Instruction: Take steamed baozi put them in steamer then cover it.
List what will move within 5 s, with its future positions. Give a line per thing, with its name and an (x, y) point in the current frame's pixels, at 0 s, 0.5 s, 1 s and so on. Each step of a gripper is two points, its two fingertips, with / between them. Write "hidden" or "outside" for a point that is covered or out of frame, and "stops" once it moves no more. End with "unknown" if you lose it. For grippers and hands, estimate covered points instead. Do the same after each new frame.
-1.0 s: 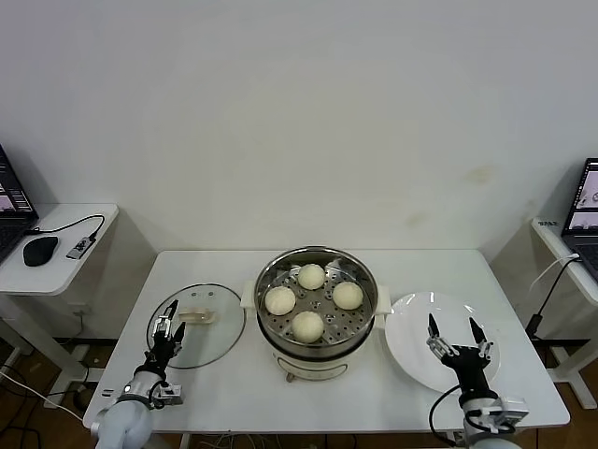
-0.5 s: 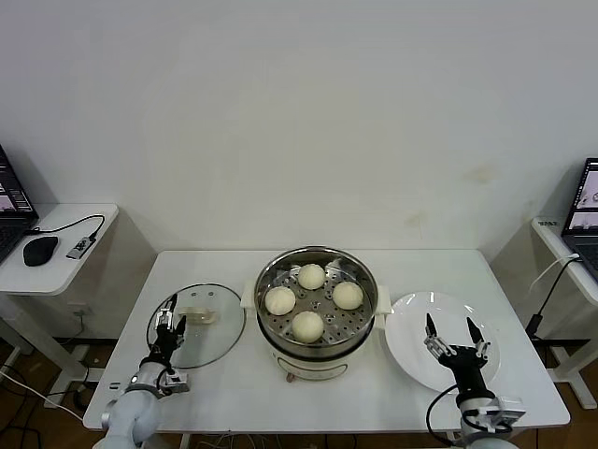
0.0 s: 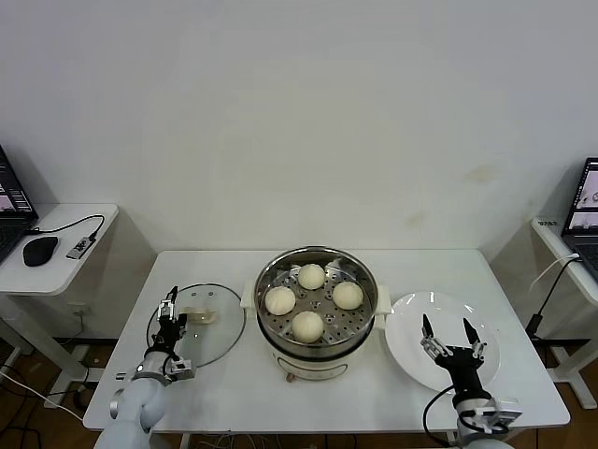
glass lid with cream handle: (196, 326) (194, 325) (189, 323) (184, 322) (166, 309) (179, 295) (247, 283) (302, 278) (321, 286) (316, 292) (316, 294)
robot's left gripper: (179, 288)/(188, 310) (178, 285)/(188, 306) (184, 292)/(188, 300) (179, 296)/(180, 298) (147, 289)/(149, 291) (150, 267)/(151, 269) (223, 248)/(225, 250) (293, 243)/(294, 245) (312, 251)/(312, 254) (310, 259)/(311, 262) (307, 262)/(307, 265)
robot's right gripper: (469, 323)/(431, 318) (471, 324)/(433, 319) (469, 324)/(431, 318) (469, 323)/(432, 318) (479, 325)/(442, 318) (485, 327)/(447, 319) (491, 331)/(453, 322) (488, 335)/(451, 326) stops

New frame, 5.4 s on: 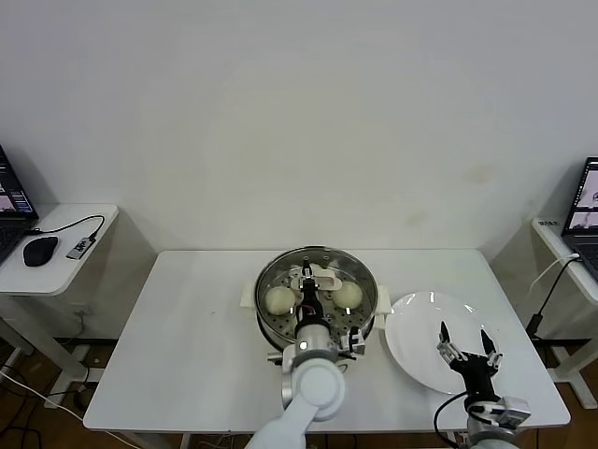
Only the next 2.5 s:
robot's left gripper: (308, 263)/(309, 266) (312, 260)/(313, 270) (314, 260)/(319, 286) (282, 258)/(300, 287) (204, 277)/(243, 296) (180, 331)/(222, 341)
robot's right gripper: (486, 335)/(449, 326) (486, 336)/(449, 326) (487, 337)/(450, 328) (483, 337)/(446, 328) (472, 346)/(434, 342) (466, 363)/(428, 361)

